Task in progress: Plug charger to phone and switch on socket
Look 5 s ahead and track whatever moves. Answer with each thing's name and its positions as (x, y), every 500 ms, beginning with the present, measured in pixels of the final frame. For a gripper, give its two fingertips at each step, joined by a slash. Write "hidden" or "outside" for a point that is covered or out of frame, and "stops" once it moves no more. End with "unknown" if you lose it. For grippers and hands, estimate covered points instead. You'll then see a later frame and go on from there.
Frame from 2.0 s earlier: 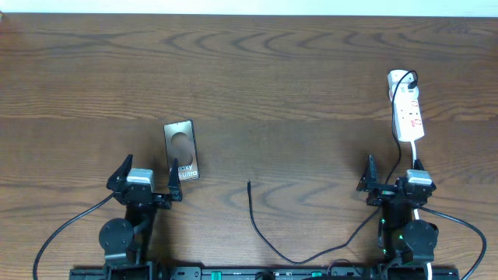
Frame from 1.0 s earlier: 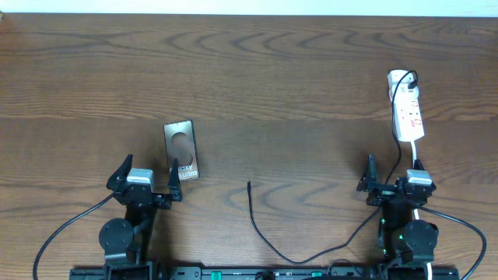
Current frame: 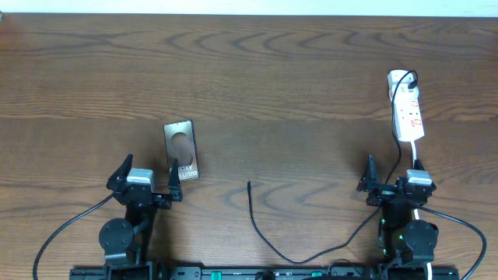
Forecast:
robot's left gripper: (132, 158)/(175, 163) (132, 158)/(175, 163) (132, 158)/(175, 163) (126, 151)/(171, 156) (113, 106)/(161, 109) (121, 109)/(164, 106) (130, 117)/(170, 112) (148, 131)/(186, 127) (154, 145)/(190, 141) (160, 154)/(195, 150) (166, 152)/(201, 147)

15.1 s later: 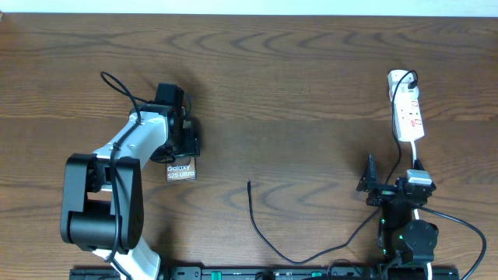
Galaxy smartphone: (180, 151) (181, 148) (181, 145) (189, 136) (209, 119) (220, 106) (221, 103) stops
robot's left gripper: (169, 155)/(194, 153) (169, 155)/(194, 153) (170, 151)/(195, 149) (173, 139)/(199, 136) (206, 125)/(226, 114) (215, 115)/(223, 90) (220, 115)/(224, 86) stops

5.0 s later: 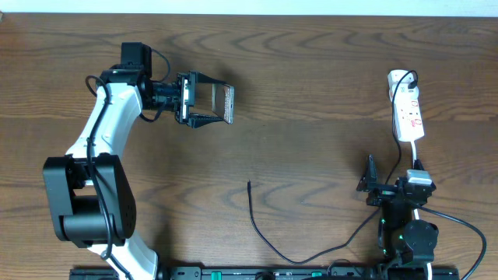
Galaxy smartphone: (223, 103) (223, 103) (223, 103) (223, 103) (208, 108) (204, 110) (204, 108) (204, 108) (212, 110) (232, 111) (247, 111)
robot's left gripper: (222, 114)/(225, 84) (222, 114)/(225, 84) (222, 115)/(225, 85) (222, 115)/(225, 85) (205, 120)/(213, 93) (198, 121)/(207, 95) (199, 118)/(208, 92) (199, 117)/(208, 92) (207, 118)/(217, 93) (225, 118)/(236, 94) (240, 122)/(252, 97)
robot's right gripper: (370, 157)/(413, 161) (370, 157)/(413, 161) (370, 157)/(413, 161) (370, 157)/(413, 161) (370, 157)/(413, 161) (370, 157)/(413, 161) (359, 151)/(399, 148) (311, 112)/(330, 96) (261, 115)/(273, 112) (234, 119)/(255, 116) (237, 118)/(255, 116)

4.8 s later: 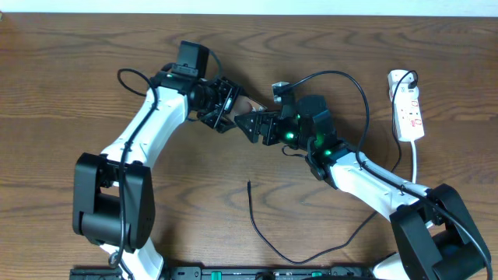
Galaxy smartphone: (244, 110) (251, 113) (251, 114) (254, 107) (275, 72) (253, 60) (248, 62) (244, 63) (242, 64) (243, 62) (216, 54)
robot's left gripper: (237, 121)/(249, 96) (243, 122)/(255, 98) (244, 119)/(255, 97) (238, 116)/(254, 84) (230, 86)/(241, 55) (235, 60)/(243, 30) (232, 57)/(240, 28) (232, 51)/(237, 32) (237, 44)/(237, 42) (240, 44)/(240, 42) (204, 35)/(205, 34)
robot's right gripper: (236, 119)/(255, 116) (241, 118)/(254, 117) (252, 116)/(252, 116) (261, 112)/(261, 112) (283, 80)/(283, 80) (266, 70)/(266, 71) (258, 72)/(258, 72) (249, 78)/(249, 78) (251, 73)/(251, 73) (250, 65)/(240, 90) (255, 60)/(244, 90)

